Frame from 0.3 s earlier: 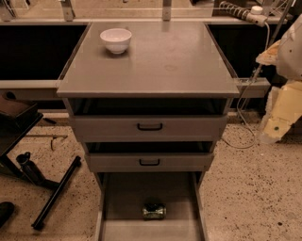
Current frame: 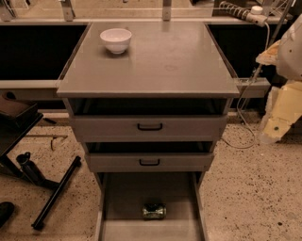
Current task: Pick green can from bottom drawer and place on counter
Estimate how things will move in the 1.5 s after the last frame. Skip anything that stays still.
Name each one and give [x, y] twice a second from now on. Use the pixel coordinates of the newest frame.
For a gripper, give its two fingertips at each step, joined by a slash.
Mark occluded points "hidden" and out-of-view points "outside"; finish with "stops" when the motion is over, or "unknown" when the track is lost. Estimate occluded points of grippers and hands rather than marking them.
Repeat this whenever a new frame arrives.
robot gripper with yellow fingers: [266, 141]/[257, 60] [263, 147]/[255, 66] [255, 160]/[247, 82] [252, 164]/[245, 86]

